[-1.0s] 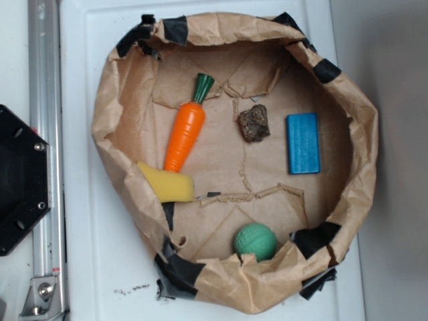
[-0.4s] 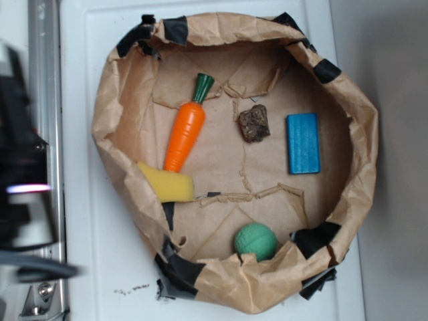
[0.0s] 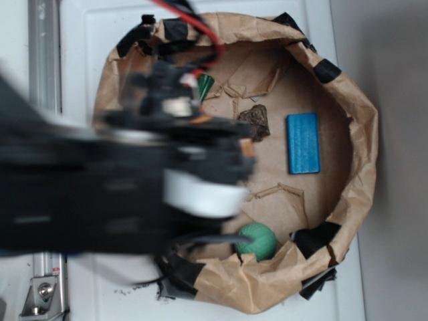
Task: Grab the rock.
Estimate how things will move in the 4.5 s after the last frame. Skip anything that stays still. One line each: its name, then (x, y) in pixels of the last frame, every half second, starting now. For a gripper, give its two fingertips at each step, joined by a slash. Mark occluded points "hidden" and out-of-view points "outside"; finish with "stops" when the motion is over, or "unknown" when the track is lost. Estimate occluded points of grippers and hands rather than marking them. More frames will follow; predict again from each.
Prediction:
robot's right gripper: (182, 99)/(197, 182) (210, 95)/(225, 171) (236, 88)/(249, 158) (282, 76)/(287, 136) (241, 46)/(244, 108) (237, 38)/(241, 99) (240, 51)/(245, 111) (247, 67)/(255, 125) (253, 83)/(259, 130) (251, 85)/(257, 132)

